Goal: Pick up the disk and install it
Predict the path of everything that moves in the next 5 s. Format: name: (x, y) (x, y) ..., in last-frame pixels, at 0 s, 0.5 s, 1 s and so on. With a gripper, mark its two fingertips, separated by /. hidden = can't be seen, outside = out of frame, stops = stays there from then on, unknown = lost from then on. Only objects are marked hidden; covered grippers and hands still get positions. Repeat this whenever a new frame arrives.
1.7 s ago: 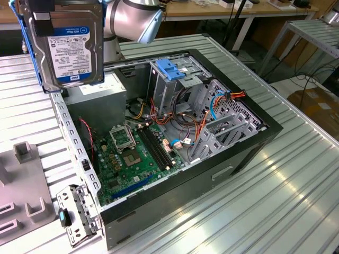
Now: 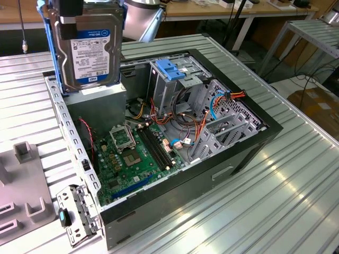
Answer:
hard disk in blue caddy: (86, 47) (96, 47) (110, 46) (120, 45) (120, 45) (120, 46) (121, 47) (121, 48) (122, 49) stops
gripper: (66, 30)/(72, 40) (81, 29)/(87, 39) (97, 28)/(103, 38) (101, 28)/(107, 38) (101, 28)/(108, 38) (102, 29)/(109, 39) (103, 30)/(109, 40) (103, 31)/(110, 41) (104, 32)/(111, 42) stops

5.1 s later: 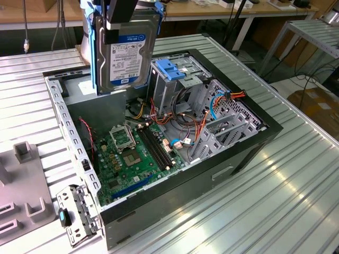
hard disk in blue caddy: (123, 51) (124, 51) (125, 52) (125, 53) (126, 54) (127, 56) (128, 58) (129, 59) stops
gripper: (106, 34)/(112, 44) (106, 35)/(113, 45) (107, 35)/(114, 46) (107, 36)/(114, 46) (108, 37)/(115, 48) (109, 39)/(116, 49) (110, 40)/(117, 51) (111, 42)/(119, 52) stops

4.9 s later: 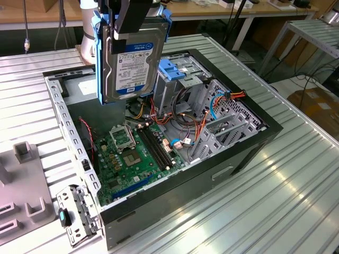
hard disk in blue caddy: (130, 60) (131, 61) (131, 61) (133, 63) (134, 64) (135, 66) (135, 66) (135, 67) stops
gripper: (112, 43)/(119, 53) (112, 43)/(120, 54) (113, 44)/(121, 55) (114, 46)/(122, 57) (115, 46)/(122, 57) (116, 48)/(124, 59) (117, 49)/(124, 60) (117, 49)/(125, 61) (118, 50)/(126, 61) stops

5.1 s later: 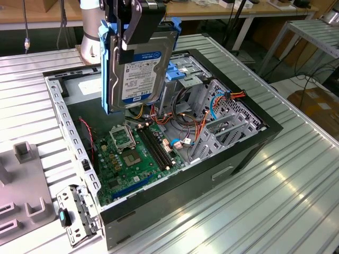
hard disk in blue caddy: (137, 69) (138, 70) (138, 70) (139, 71) (140, 72) (144, 73) (148, 75) (151, 76) (154, 78) (156, 80) (159, 82)
gripper: (119, 52)/(127, 63) (120, 52)/(128, 64) (120, 52)/(128, 64) (121, 53)/(129, 65) (122, 54)/(130, 65) (127, 57)/(135, 69) (133, 59)/(142, 71) (136, 59)/(145, 71) (139, 60)/(147, 72) (140, 62)/(149, 74) (141, 63)/(150, 76)

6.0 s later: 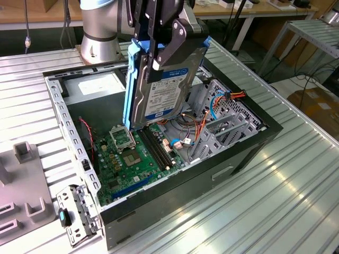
hard disk in blue caddy: (163, 86) (169, 86) (177, 85) (189, 83) (202, 81) (208, 85) (215, 88) (226, 87) (234, 86) (237, 90) (239, 95)
gripper: (146, 68)/(155, 81) (152, 69)/(162, 81) (163, 67)/(173, 80) (177, 65)/(187, 77) (192, 63)/(202, 75) (197, 68)/(207, 79) (209, 71)/(219, 82) (219, 70)/(230, 80) (231, 69)/(241, 79) (235, 74)/(245, 84) (236, 79)/(246, 89)

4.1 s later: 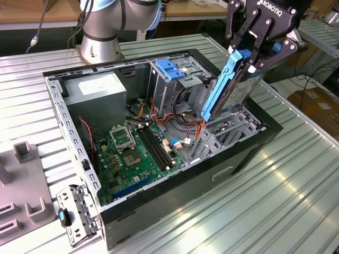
hard disk in blue caddy: (236, 86) (238, 91) (239, 95) (238, 97) (238, 99) (237, 102) stops
gripper: (232, 69)/(242, 79) (235, 75)/(245, 85) (237, 79)/(246, 89) (238, 79)/(248, 89) (236, 83)/(246, 93) (235, 86)/(245, 96) (235, 88)/(244, 97) stops

